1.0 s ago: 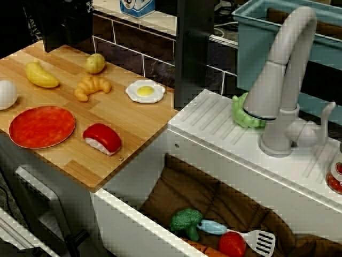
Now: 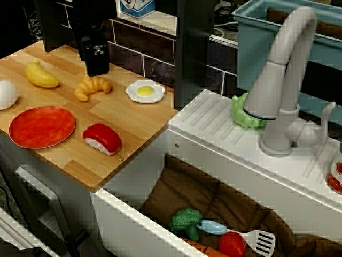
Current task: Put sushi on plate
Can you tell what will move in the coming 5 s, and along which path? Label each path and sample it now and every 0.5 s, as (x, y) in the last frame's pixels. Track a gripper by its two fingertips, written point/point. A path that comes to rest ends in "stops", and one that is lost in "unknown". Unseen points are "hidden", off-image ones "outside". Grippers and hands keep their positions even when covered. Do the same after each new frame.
red and white sushi: (102, 139) (102, 139) (102, 139) (102, 139) (102, 139) (102, 139) (102, 139) (102, 139) (101, 140) (100, 141) (93, 92)
black robot gripper: (98, 73)/(90, 58) (72, 84)/(82, 68) (43, 103)/(69, 87) (36, 130)/(59, 109) (66, 147)/(83, 127) (90, 140)/(108, 122) (97, 133)/(116, 116) (96, 131)/(113, 113) (95, 143)/(110, 124) (94, 154)/(106, 134) (88, 102)/(100, 85)

